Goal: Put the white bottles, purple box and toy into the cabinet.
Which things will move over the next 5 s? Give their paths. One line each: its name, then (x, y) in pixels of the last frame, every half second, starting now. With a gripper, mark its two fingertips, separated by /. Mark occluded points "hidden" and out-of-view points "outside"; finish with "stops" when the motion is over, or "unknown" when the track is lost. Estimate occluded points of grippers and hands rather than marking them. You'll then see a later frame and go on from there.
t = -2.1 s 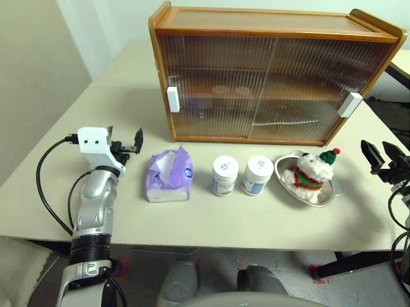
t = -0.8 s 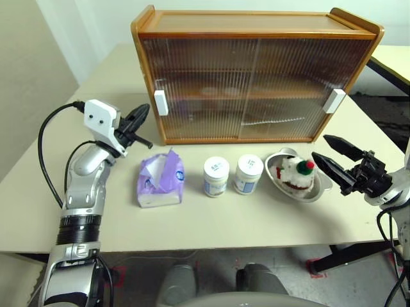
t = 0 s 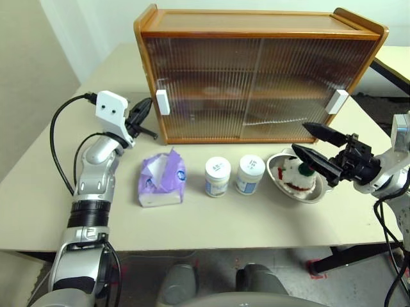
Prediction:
ribbed glass sliding door: (204, 90) (209, 89) (224, 89) (256, 89) (279, 88) (278, 87) (276, 86) (277, 86) (278, 86) (280, 86) (284, 87)
ribbed glass sliding door: (297, 90) (298, 90) (294, 90) (294, 89) (287, 87) (285, 87) (283, 86) (284, 86) (285, 86) (287, 86) (292, 87)
purple tissue pack: (162, 180) (163, 179) (161, 180) (161, 180) (156, 182) (154, 182) (152, 183) (152, 184) (154, 183) (162, 147) (176, 96)
white bottle: (217, 177) (218, 177) (216, 177) (215, 177) (211, 177) (210, 177) (208, 177) (208, 178) (208, 177) (209, 177) (212, 177)
white bottle: (250, 175) (251, 175) (248, 175) (248, 174) (243, 174) (242, 173) (240, 173) (240, 173) (240, 173) (242, 174) (245, 174)
white plush toy with green hat: (298, 176) (298, 176) (295, 175) (295, 175) (289, 173) (288, 172) (286, 171) (287, 172) (288, 172) (289, 173) (293, 175)
left gripper: (150, 98)/(152, 99) (158, 103)/(160, 105) (176, 107)/(177, 109) (205, 106)/(207, 108) (221, 107)/(225, 111) (184, 113)/(197, 123) (146, 120)/(170, 136) (124, 164)/(146, 170) (132, 180)/(144, 182) (148, 151)/(153, 151) (162, 103)/(165, 101)
right gripper: (292, 145)/(302, 124) (291, 149)/(301, 127) (299, 157)/(307, 135) (301, 157)/(310, 135) (302, 157)/(310, 135) (295, 157)/(303, 134) (288, 157)/(295, 134) (287, 156)/(293, 132) (283, 155)/(289, 132) (280, 154)/(287, 130) (280, 153)/(286, 129)

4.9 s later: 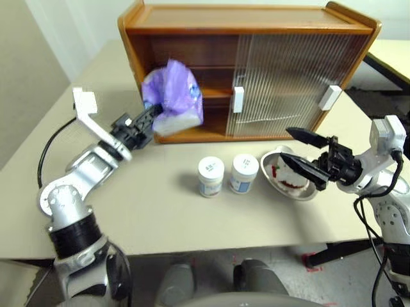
ribbed glass sliding door: (283, 86) (291, 88) (296, 88) (294, 88) (292, 87) (290, 87) (288, 87) stops
ribbed glass sliding door: (290, 86) (299, 88) (304, 89) (302, 88) (299, 87) (297, 87) (295, 87) stops
purple tissue pack: (173, 100) (187, 78) (199, 65) (200, 69) (200, 72) (199, 72) (195, 69) (192, 67) stops
white bottle: (211, 177) (216, 177) (219, 177) (218, 177) (216, 177) (215, 177) stops
white bottle: (244, 174) (250, 175) (253, 175) (252, 175) (250, 174) (249, 174) stops
white plush toy with green hat: (291, 174) (298, 177) (301, 178) (299, 177) (297, 176) (296, 176) (294, 175) stops
left gripper: (158, 107)/(162, 106) (175, 85)/(177, 82) (190, 71)/(191, 68) (198, 81)/(199, 80) (206, 91)/(208, 92) (198, 93)/(204, 98) (187, 99)/(201, 110) (176, 104)/(197, 123) (185, 151)/(196, 178) (202, 173)/(209, 202) (216, 169)/(222, 194)

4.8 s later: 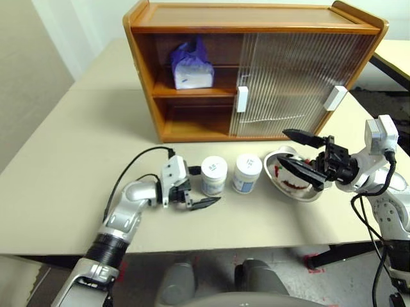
ribbed glass sliding door: (288, 86) (283, 86) (288, 86) (292, 86) (293, 86) (293, 86) (293, 86) (293, 86) (293, 86) (294, 86) (297, 87)
ribbed glass sliding door: (295, 86) (290, 86) (295, 86) (299, 87) (300, 87) (300, 86) (300, 86) (300, 86) (299, 86) (300, 87) (303, 87)
purple tissue pack: (193, 67) (190, 67) (194, 66) (197, 65) (198, 65) (199, 64) (198, 65) (199, 65) (199, 65) (200, 65) (204, 65)
white bottle: (213, 177) (213, 173) (206, 145) (198, 121) (196, 114) (202, 113) (203, 113) (202, 113) (200, 112) (200, 112) (204, 112)
left gripper: (215, 169)/(221, 198) (217, 168)/(222, 188) (203, 143)/(216, 156) (189, 122)/(208, 129) (186, 116)/(206, 122) (191, 115)/(211, 121) (190, 113)/(214, 120) (183, 118)/(207, 123) (180, 115)/(191, 118) (179, 112)/(183, 113) (185, 111)/(189, 112)
right gripper: (277, 156)/(283, 131) (277, 156)/(283, 132) (275, 155)/(282, 130) (274, 154)/(281, 129) (273, 155)/(279, 129) (272, 157)/(279, 131) (272, 157)/(279, 132) (271, 155)/(278, 130) (269, 156)/(276, 131) stops

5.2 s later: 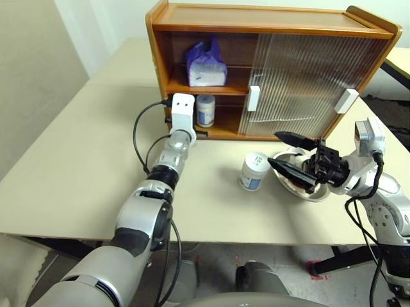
ribbed glass sliding door: (299, 87) (297, 86) (297, 86) (296, 86) (291, 85) (286, 84) (284, 84) (281, 84) (281, 85) (279, 84) (273, 84)
ribbed glass sliding door: (305, 88) (304, 87) (304, 87) (303, 87) (297, 86) (292, 84) (291, 84) (287, 84) (287, 85) (285, 84) (278, 83)
purple tissue pack: (206, 65) (205, 64) (204, 64) (202, 64) (198, 64) (193, 65) (191, 65) (187, 65) (188, 66) (186, 66) (179, 67)
white bottle: (206, 111) (209, 111) (210, 111) (211, 110) (217, 109) (215, 109) (214, 109) (213, 109) (215, 109) (213, 109) (208, 109)
white bottle: (254, 171) (254, 172) (254, 172) (253, 172) (250, 172) (247, 171) (246, 171) (243, 171) (243, 171) (242, 170) (238, 170)
white plush toy with green hat: (302, 175) (301, 175) (300, 175) (300, 175) (295, 173) (292, 171) (291, 171) (288, 170) (289, 170) (287, 169) (282, 166)
left gripper: (189, 111)/(193, 111) (195, 111)/(199, 111) (194, 109)/(198, 110) (198, 109)/(202, 110) (207, 111)/(210, 112) (198, 107)/(201, 108) (199, 107)/(202, 108) (207, 112)/(210, 113) (192, 139)/(194, 140) (220, 165)/(225, 181) (241, 159)/(246, 186)

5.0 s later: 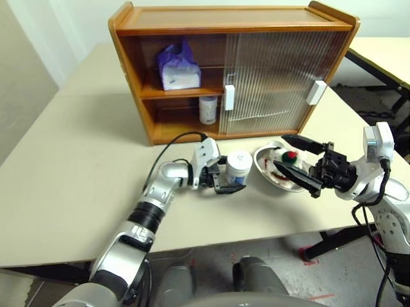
ribbed glass sliding door: (273, 84) (266, 83) (281, 84) (282, 83) (282, 83) (282, 83) (280, 84) (279, 84) (278, 83) (259, 83) (236, 84)
ribbed glass sliding door: (278, 83) (271, 82) (287, 84) (288, 83) (288, 83) (287, 83) (286, 84) (285, 84) (284, 83) (266, 82) (264, 82)
purple tissue pack: (179, 67) (172, 68) (187, 66) (187, 65) (187, 65) (187, 65) (187, 66) (186, 67) (185, 66) (169, 68) (167, 69)
white bottle: (208, 109) (202, 109) (214, 109) (215, 109) (215, 109) (214, 109) (214, 109) (213, 109) (212, 109) (199, 110) (197, 110)
white bottle: (238, 170) (224, 159) (188, 122) (187, 114) (186, 114) (186, 115) (185, 115) (185, 116) (185, 115) (172, 118) (170, 118)
white plush toy with green hat: (282, 166) (277, 164) (289, 169) (290, 169) (290, 169) (289, 169) (289, 169) (288, 169) (287, 169) (274, 162) (272, 161)
left gripper: (241, 159)/(246, 186) (229, 155)/(234, 172) (180, 122)/(200, 128) (177, 116)/(197, 120) (175, 116)/(197, 120) (180, 117)/(203, 122) (213, 115)/(226, 119) (247, 114)/(249, 116) (245, 99)/(247, 101) (227, 95)/(229, 97) (207, 97)/(209, 98)

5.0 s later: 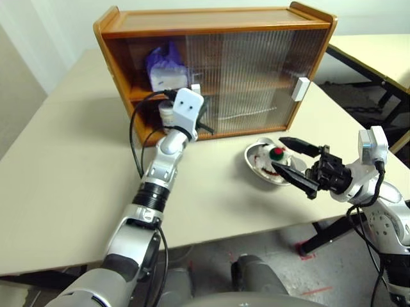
ribbed glass sliding door: (236, 84) (199, 87) (195, 86) (193, 85) (198, 85) stops
ribbed glass sliding door: (264, 82) (272, 83) (280, 83) (285, 84) (291, 84) (293, 84) (293, 84) (292, 84) (292, 84) (281, 84) (260, 84)
purple tissue pack: (167, 69) (176, 68) (182, 67) (187, 67) (191, 66) stops
white bottle: (197, 110) (204, 109) (210, 109) (215, 109) (218, 109) stops
white bottle: (170, 118) (178, 116) (183, 116) (186, 116) stops
white plush toy with green hat: (272, 161) (278, 164) (284, 167) (288, 169) (294, 172) stops
left gripper: (207, 97)/(209, 98) (170, 98)/(173, 98) (164, 101)/(176, 104) (160, 105)/(181, 111) (162, 139)/(181, 155) (168, 156)/(186, 178) (177, 155)/(194, 182) (177, 158)/(193, 185) (177, 162)/(193, 189) stops
right gripper: (272, 162)/(279, 139) (266, 165)/(273, 140) (266, 162)/(272, 138) (267, 159)/(273, 136) (316, 117)/(319, 109) (341, 97)/(344, 95) (349, 94)/(351, 93) (345, 97)/(347, 95) (338, 98)/(341, 96) (326, 100)/(328, 98) (302, 104)/(305, 102)

